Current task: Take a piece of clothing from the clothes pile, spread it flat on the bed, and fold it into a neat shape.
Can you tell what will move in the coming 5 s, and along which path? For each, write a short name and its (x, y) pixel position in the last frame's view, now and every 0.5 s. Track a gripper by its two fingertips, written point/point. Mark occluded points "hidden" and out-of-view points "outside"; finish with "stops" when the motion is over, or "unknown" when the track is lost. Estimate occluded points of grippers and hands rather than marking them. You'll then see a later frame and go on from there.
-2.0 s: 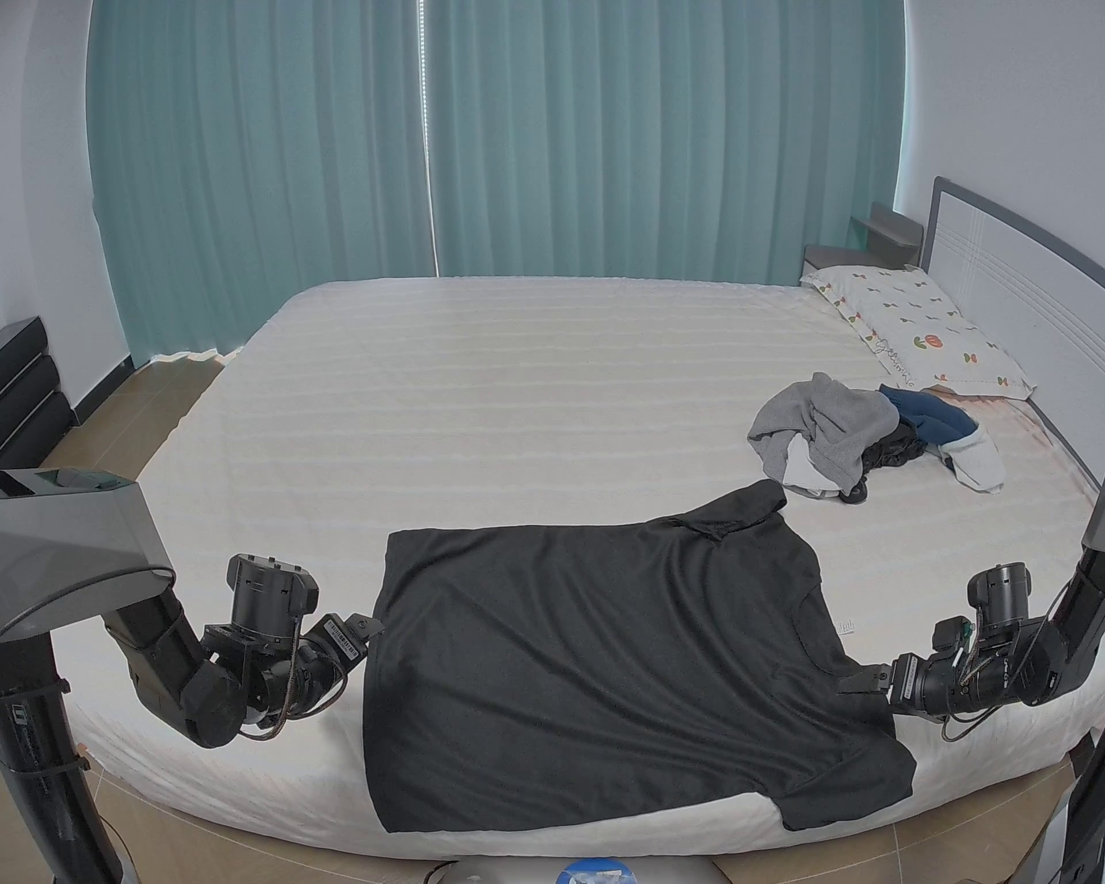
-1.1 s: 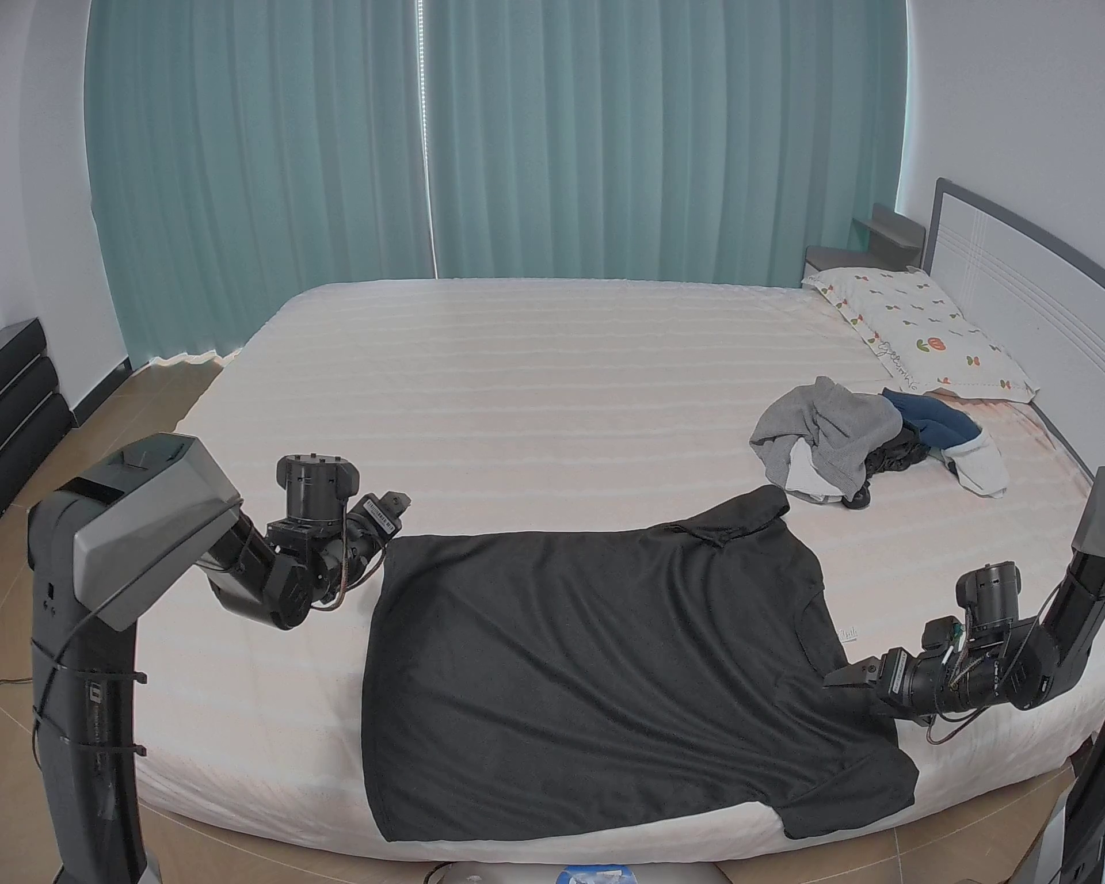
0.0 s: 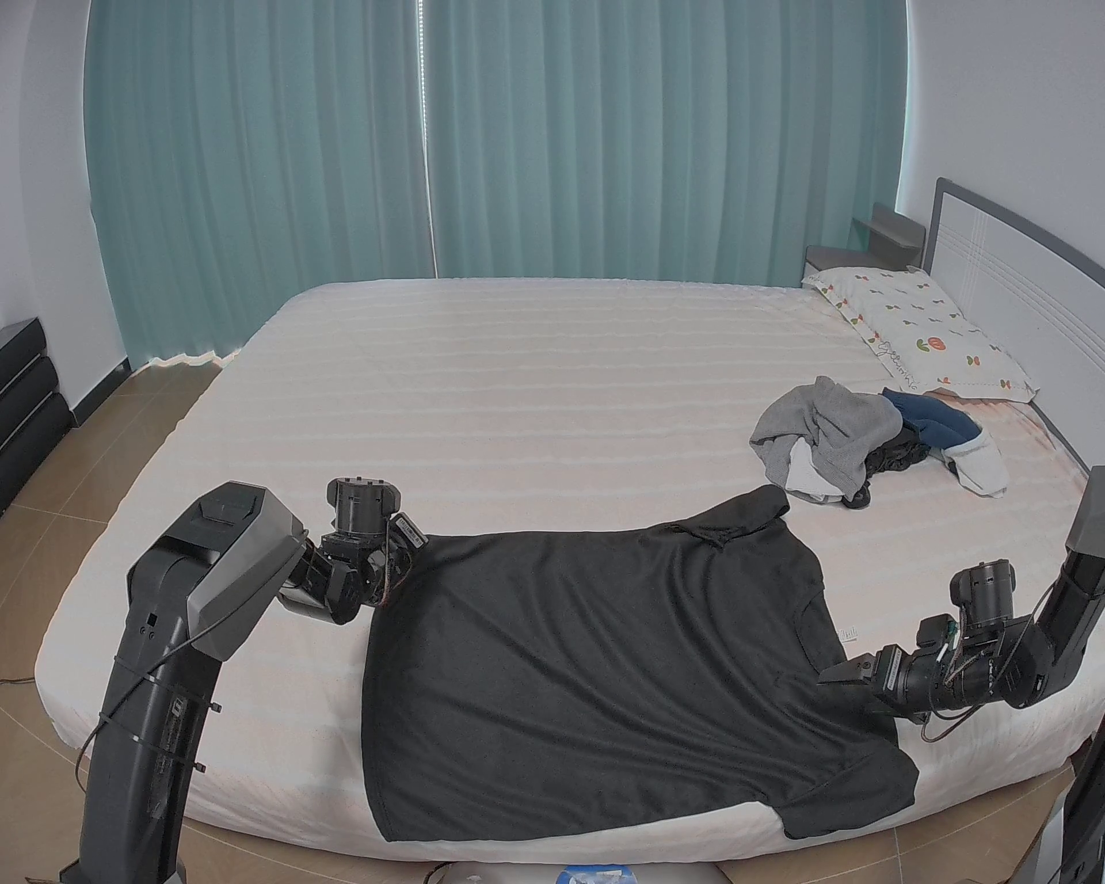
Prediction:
black T-shirt: (622, 675) (617, 671) (613, 666) (616, 670) (616, 667) (615, 651) (612, 633) (588, 636) stops
robot's left gripper: (389, 553)/(413, 532) (388, 505)/(390, 502) (372, 475)/(374, 472) (348, 503)/(385, 465) (339, 550)/(383, 503) (342, 619)/(390, 571) (369, 633)/(420, 583) (366, 633)/(419, 583) (310, 702)/(369, 660) (301, 724)/(360, 689) (327, 727)/(348, 716)
robot's right gripper: (823, 671)/(868, 700) (823, 668)/(867, 698) (823, 661)/(867, 693) (825, 647)/(867, 682) stops

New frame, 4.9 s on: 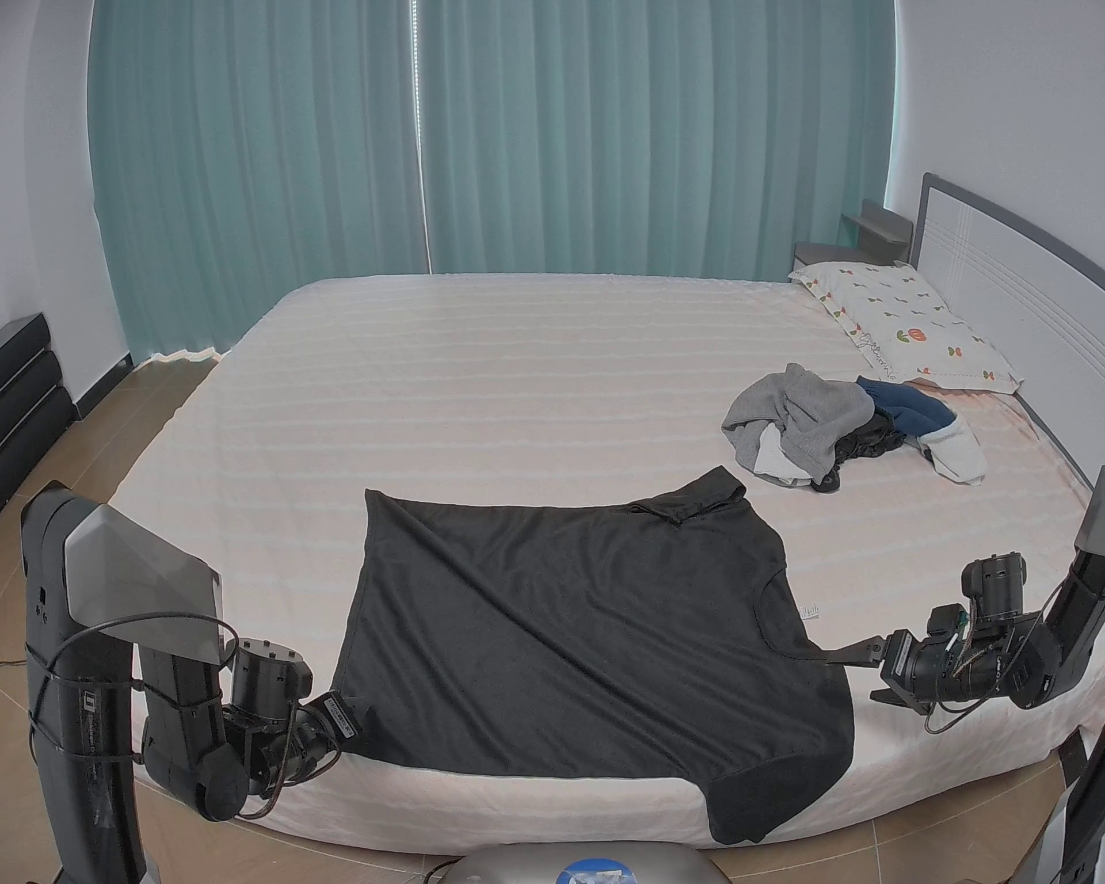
black T-shirt: (584, 641) (578, 642) (561, 651) (545, 656) (532, 660) (532, 660) (533, 660) (539, 660) (542, 660) (548, 659) (579, 658)
robot's left gripper: (318, 729)/(363, 704) (302, 739)/(306, 737) (257, 748)/(261, 748) (230, 758)/(234, 757) (214, 760)/(217, 759) (219, 759)/(222, 759) (224, 760)/(228, 759) (237, 766)/(241, 766) (210, 770)/(276, 762) (218, 739)/(286, 725) (217, 732)/(282, 714)
robot's right gripper: (832, 652)/(873, 687) (832, 651)/(874, 686) (833, 651)/(875, 686) (833, 651)/(876, 686) (829, 654)/(873, 688) (789, 654)/(840, 686) (793, 673)/(798, 676) (828, 650)/(831, 651) (810, 633)/(844, 651) (803, 607)/(846, 650) (803, 604)/(846, 647)

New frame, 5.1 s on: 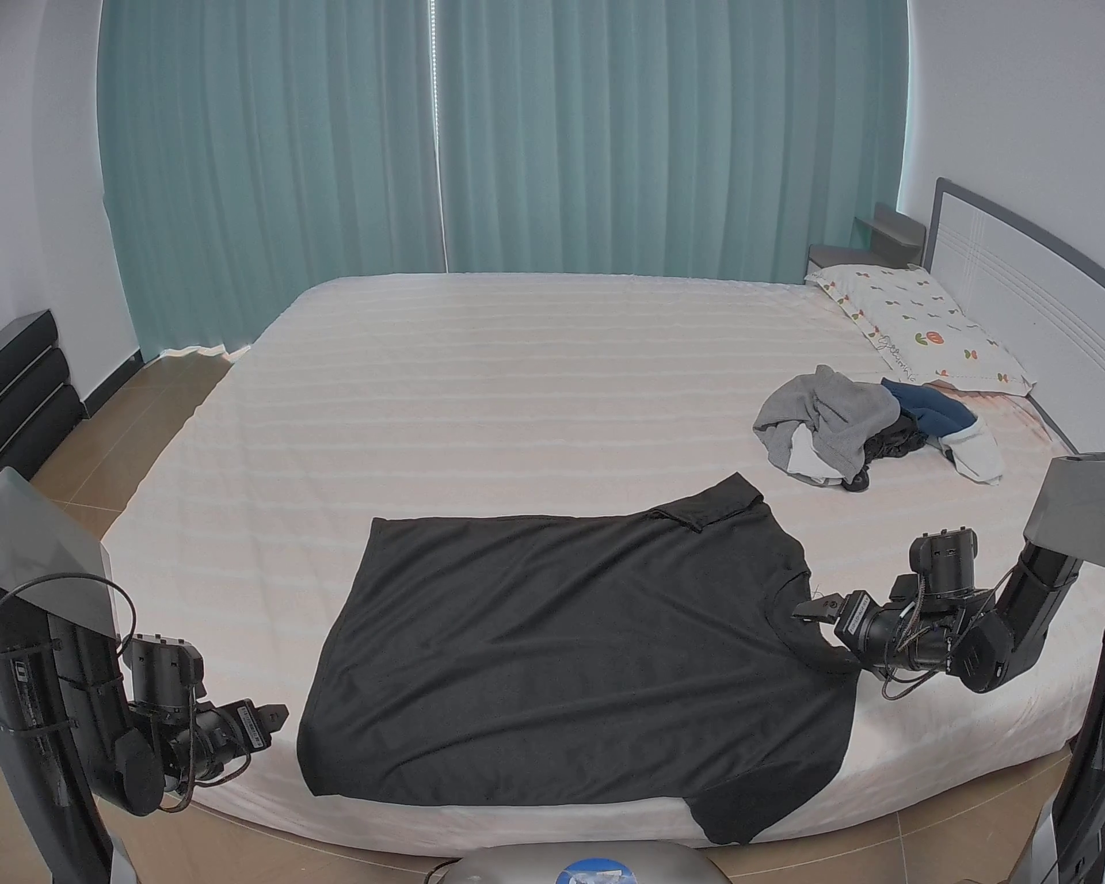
black T-shirt: (585, 658) (597, 682) (599, 698) stops
robot's left gripper: (218, 730)/(283, 712) (235, 712)/(292, 679) (270, 714)/(324, 675) (299, 709)/(344, 661) (305, 710)/(350, 662) (306, 712)/(351, 664) (306, 712)/(351, 664) (306, 705)/(350, 656) (314, 632)/(361, 583) (347, 515)/(392, 466) (368, 550)/(413, 505)
robot's right gripper: (802, 604)/(845, 647) (795, 590)/(839, 633) (740, 521)/(787, 567) (702, 511)/(750, 555) (698, 508)/(744, 551) (694, 473)/(735, 516) (694, 430)/(736, 468) (709, 466)/(753, 503) (738, 480)/(782, 518) (758, 486)/(803, 523) (766, 487)/(809, 525)

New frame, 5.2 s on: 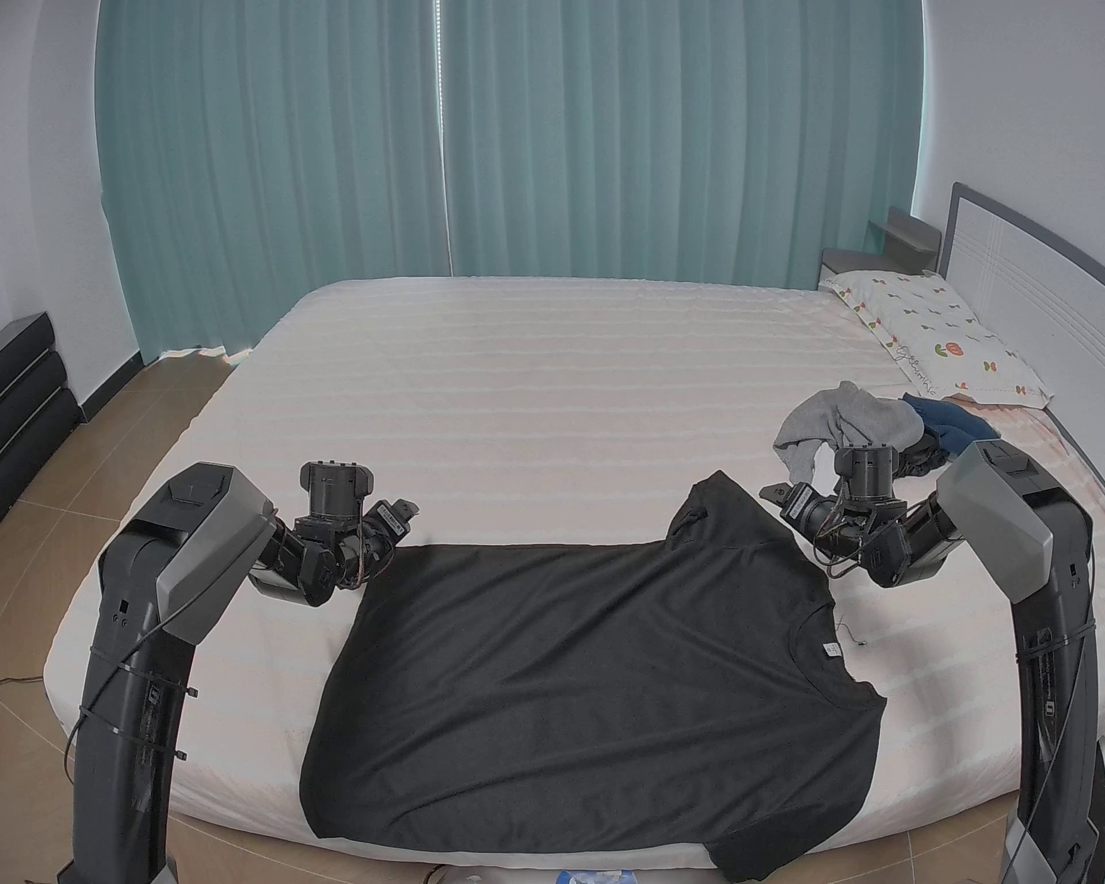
black T-shirt: (599, 692) (599, 692) (599, 692) (600, 684) (604, 665) (604, 673) (604, 675) (604, 675) (603, 661) (599, 629) (599, 625)
robot's left gripper: (369, 556)/(414, 512) (387, 542)/(392, 537) (381, 532)/(384, 530) (372, 520)/(374, 518) (359, 478)/(361, 475) (364, 513)/(367, 510) (342, 541)/(383, 495) (323, 553)/(366, 501) (311, 660)/(357, 607) (307, 704)/(361, 664) (311, 737)/(372, 707)
robot's right gripper: (767, 487)/(810, 525) (764, 495)/(808, 531) (762, 509)/(798, 536) (794, 480)/(797, 482) (797, 443)/(799, 445) (781, 482)/(785, 484) (768, 477)/(813, 507) (805, 515)/(851, 547) (829, 602)/(875, 634) (828, 662)/(872, 692) (827, 671)/(870, 699)

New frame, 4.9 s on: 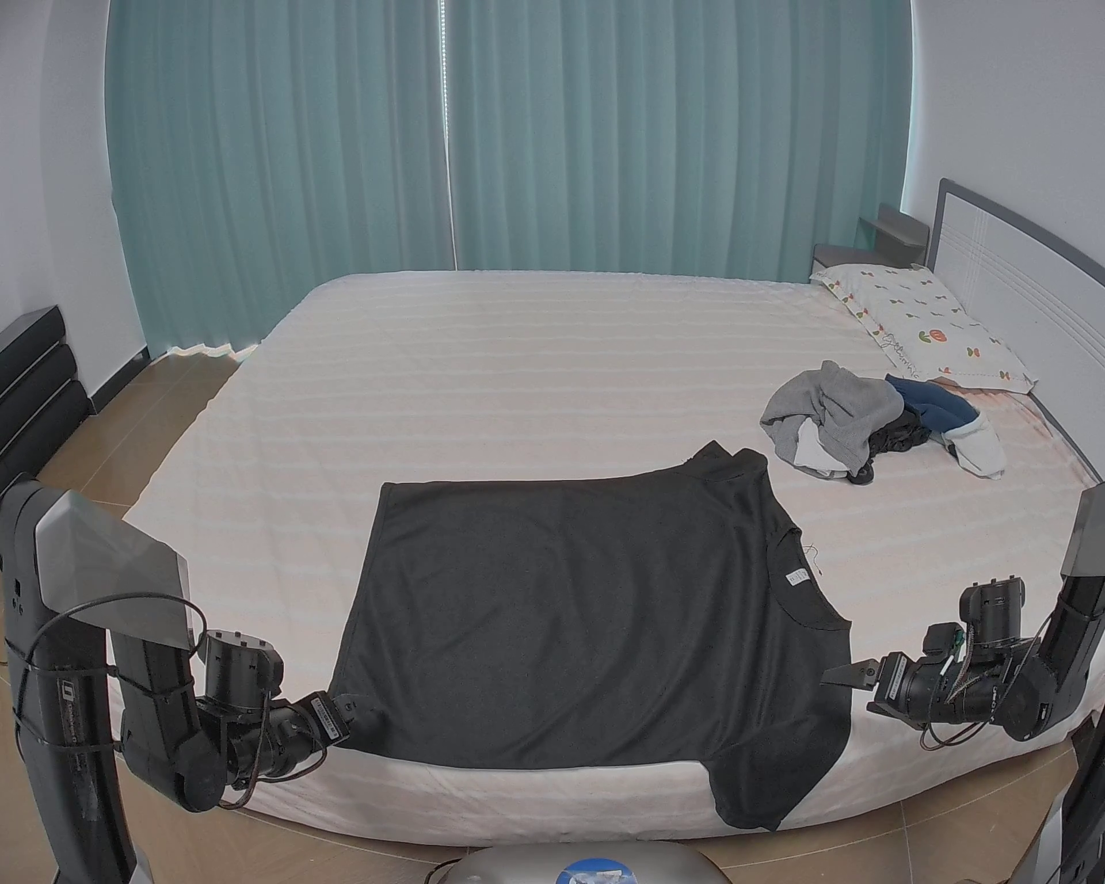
robot's left gripper: (310, 734)/(369, 704) (315, 740)/(379, 714) (323, 743)/(389, 719) (328, 732)/(332, 730) (329, 719)/(333, 717) (335, 717)/(339, 715) (330, 713)/(333, 711) stops
robot's right gripper: (827, 670)/(871, 698) (822, 674)/(866, 702) (821, 672)/(865, 701) (822, 673)/(865, 701) (817, 678)/(862, 705) (817, 672)/(863, 699) (838, 663)/(841, 664) (836, 606)/(839, 608) (810, 603)/(854, 633) (811, 642)/(856, 670) (829, 634)/(831, 636)

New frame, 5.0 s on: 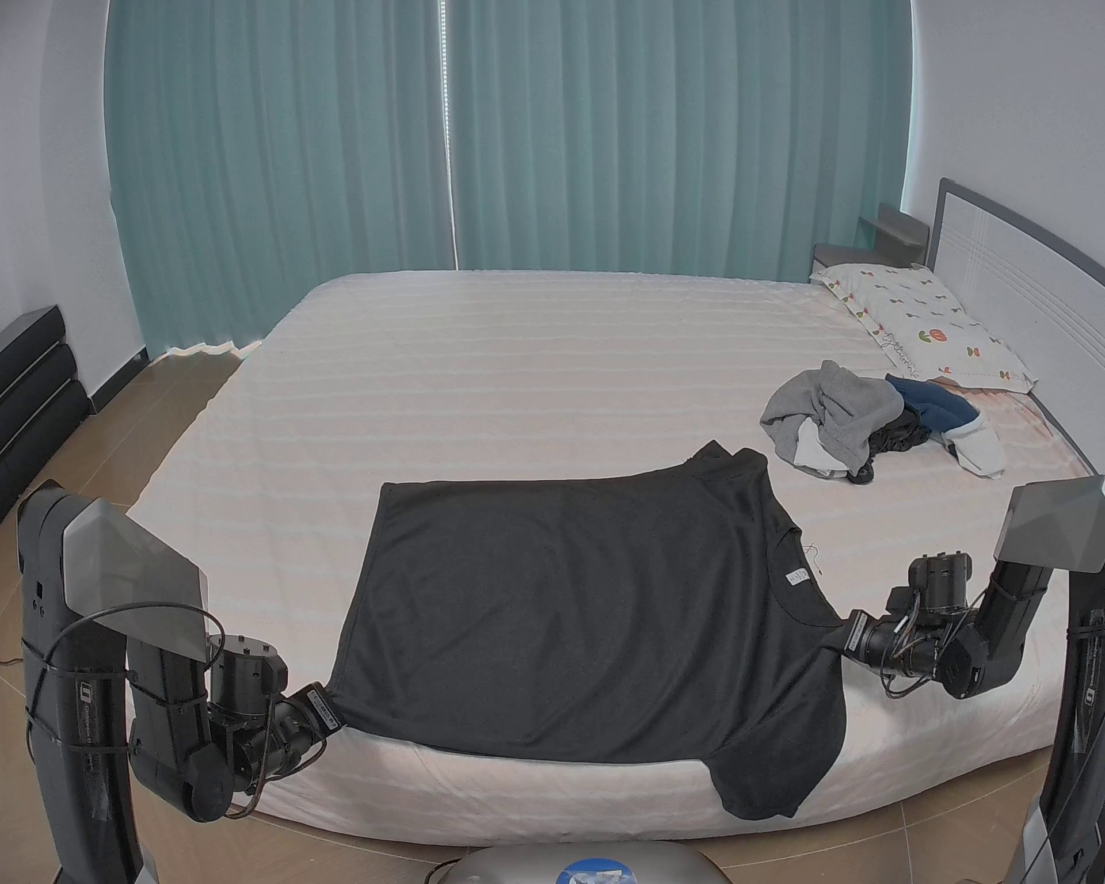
black T-shirt: (599, 620) (598, 617) (597, 615) (597, 615) (597, 615) (599, 616) (601, 619) (603, 635) (604, 659) (603, 673) (606, 663)
robot's left gripper: (326, 708)/(329, 706) (326, 707)/(330, 705) (327, 708)/(330, 706) (326, 706)/(330, 704) (326, 706)/(329, 704) (324, 707)/(327, 705) (314, 720)/(318, 719) (302, 747)/(306, 746) (296, 794)/(300, 793) (296, 816)/(301, 816) (293, 723)/(298, 722)
robot's right gripper: (829, 634)/(831, 636) (822, 603)/(830, 608) (816, 637)/(862, 660) (809, 700)/(857, 707) (794, 715)/(843, 723) (830, 724)/(832, 725) (867, 722)/(869, 723) (895, 738)/(898, 738) (912, 739)/(915, 739) (922, 764)/(924, 764) (929, 718)/(932, 718)

